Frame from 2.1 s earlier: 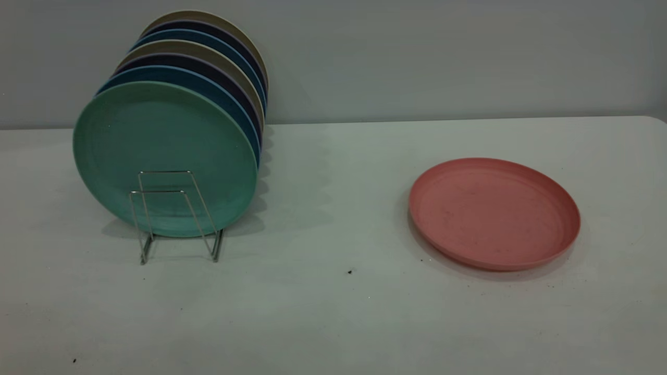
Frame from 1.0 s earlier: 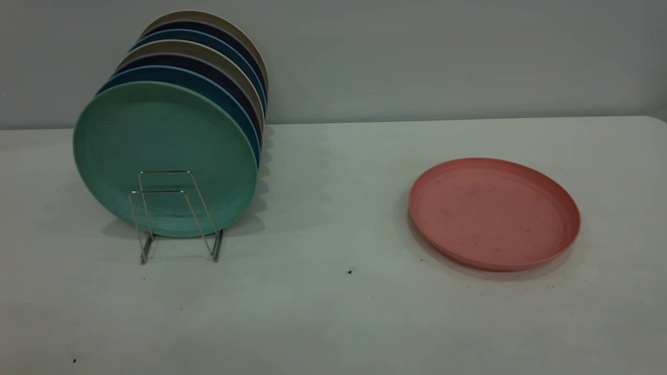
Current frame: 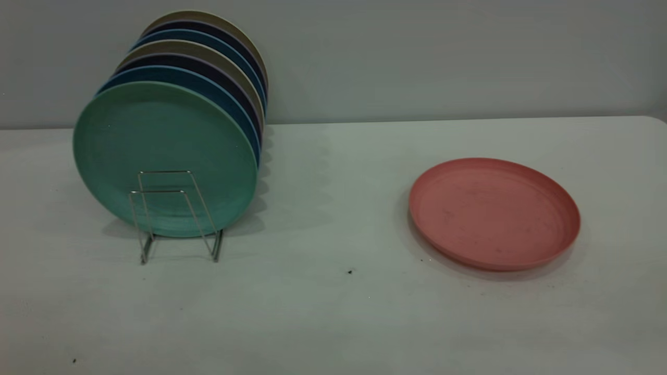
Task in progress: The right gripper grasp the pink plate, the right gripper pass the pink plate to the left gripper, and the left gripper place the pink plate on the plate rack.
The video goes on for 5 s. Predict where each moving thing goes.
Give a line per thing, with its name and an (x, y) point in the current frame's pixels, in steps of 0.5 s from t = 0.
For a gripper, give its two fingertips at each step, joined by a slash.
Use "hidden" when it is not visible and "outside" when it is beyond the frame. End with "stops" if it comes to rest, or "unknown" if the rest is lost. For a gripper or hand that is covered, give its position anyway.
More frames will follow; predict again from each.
pink plate: (494, 214) (494, 214) (494, 214) (494, 214) (494, 214) (494, 214) (493, 214) (492, 220) (479, 220) (460, 197) (380, 204)
robot's left gripper: outside outside outside/(12, 73) outside/(20, 70) (1, 90)/(23, 74) (2, 92)/(23, 75) (4, 96)/(23, 79) (6, 101)/(23, 84) (24, 132)/(44, 106) (123, 178)/(143, 148) (147, 185)/(167, 154)
robot's right gripper: outside outside (530, 93)/(550, 103) (593, 161)/(611, 178) (581, 204)/(599, 218) (567, 214)/(585, 224) (557, 212)/(574, 221) (562, 226)/(564, 227) (547, 218)/(548, 219) (524, 192)/(525, 193) (449, 187)/(449, 187)

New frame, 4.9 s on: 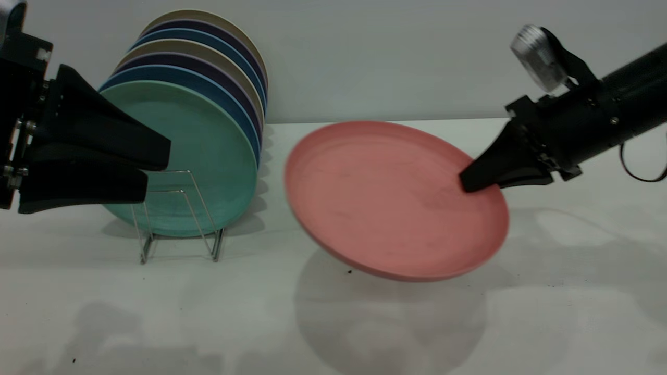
pink plate: (397, 201) (327, 212) (256, 206) (228, 226) (222, 231) (196, 243) (143, 162) (53, 145) (80, 97) (98, 91) (109, 123)
robot's left gripper: (147, 187)/(167, 156) (144, 185)/(165, 155) (137, 185)/(160, 157) (174, 217)/(186, 202) (175, 214)/(182, 207) (150, 216)/(158, 212) (104, 124)/(112, 123) (43, 83)/(44, 92) (90, 32)/(88, 45) (97, 35)/(97, 47) (111, 65)/(111, 76)
robot's right gripper: (464, 185)/(465, 185) (405, 193)/(406, 194) (349, 191)/(349, 191) (329, 196)/(329, 196) (325, 194)/(333, 200) (386, 168)/(399, 183) (506, 221)/(527, 230) (584, 215)/(614, 216) stops

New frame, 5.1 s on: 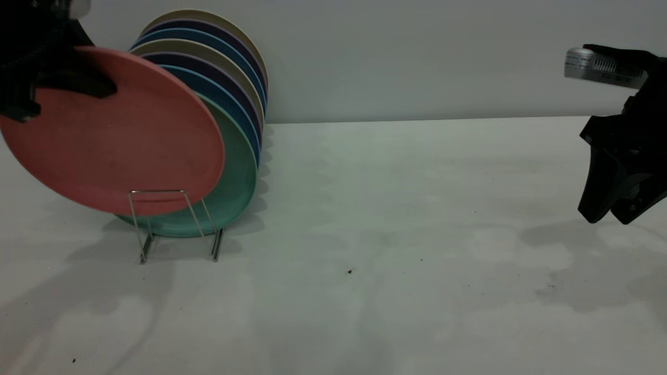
pink plate: (112, 131) (130, 151) (149, 170) (156, 178) stops
robot's left gripper: (116, 74)/(116, 85) (123, 86)/(123, 106) (123, 75)/(124, 98) outside outside outside outside outside outside outside outside
robot's right gripper: (585, 214)/(615, 215) (585, 214)/(616, 216) (585, 213)/(615, 215) (627, 169)/(658, 169) outside outside outside outside outside outside outside

